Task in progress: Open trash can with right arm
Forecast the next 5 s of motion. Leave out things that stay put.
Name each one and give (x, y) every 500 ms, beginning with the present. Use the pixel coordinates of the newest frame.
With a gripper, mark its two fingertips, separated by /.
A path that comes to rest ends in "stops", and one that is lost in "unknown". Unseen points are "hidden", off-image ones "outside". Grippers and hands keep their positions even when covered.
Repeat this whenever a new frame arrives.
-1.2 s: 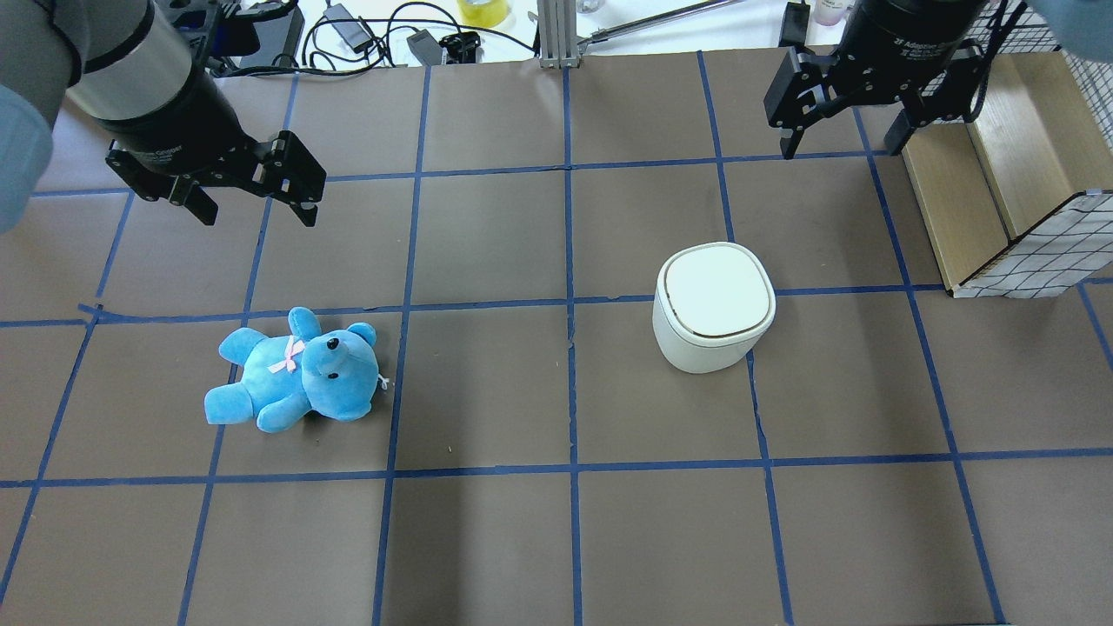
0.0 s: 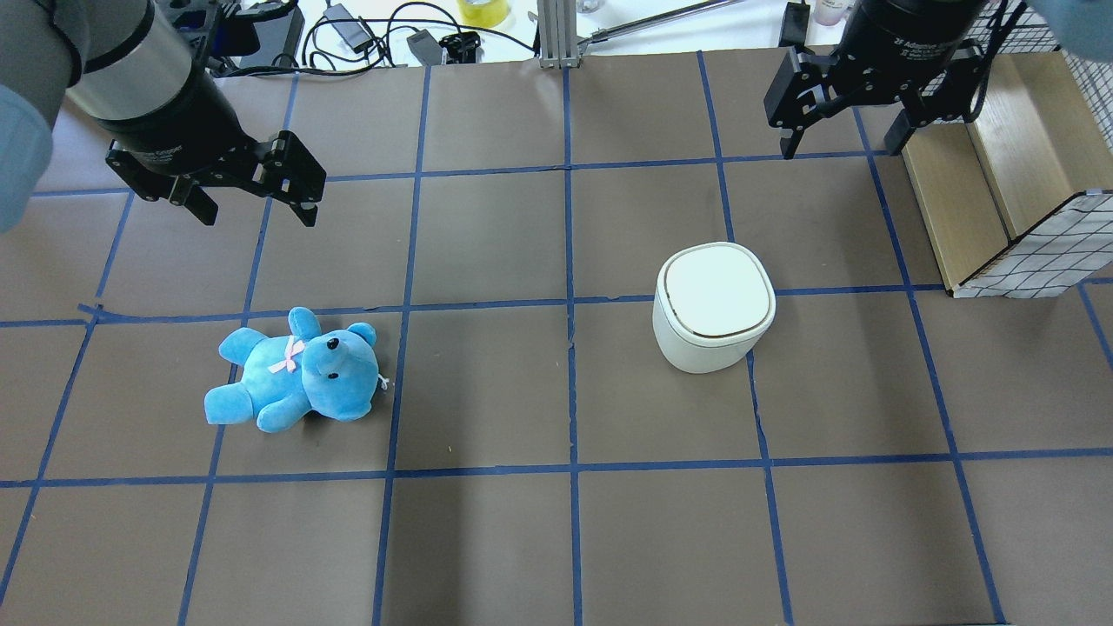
robot's right gripper: (790, 151)/(887, 148) (790, 151)/(887, 148) (776, 153)/(872, 156) (733, 168)/(821, 180) (717, 211)/(745, 217) (713, 245)/(713, 245) (725, 252)/(725, 252) (742, 254)/(742, 254) (739, 258)/(740, 258) (737, 264)/(737, 264) (735, 277)/(735, 277)

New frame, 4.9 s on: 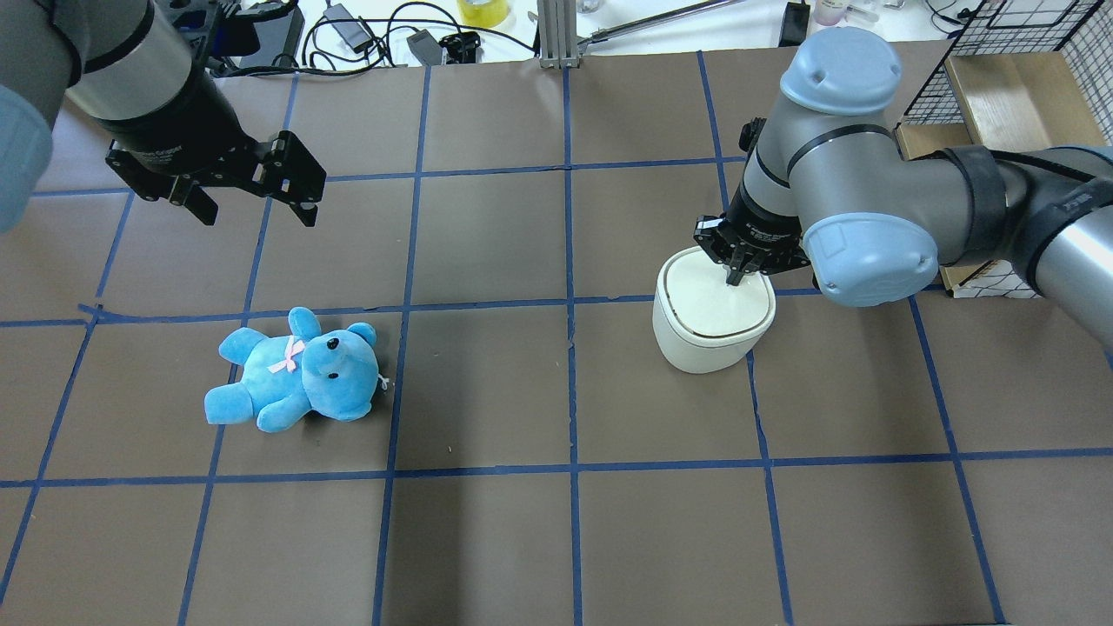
robot's right gripper: (735, 276)/(735, 276) (745, 266)/(745, 266) (769, 238)/(770, 238) (775, 188)/(823, 194) (757, 161)/(852, 157) (754, 154)/(848, 148) (799, 141)/(899, 137) (810, 137)/(912, 134) (801, 142)/(900, 139) (782, 149)/(878, 145) (778, 151)/(874, 147)

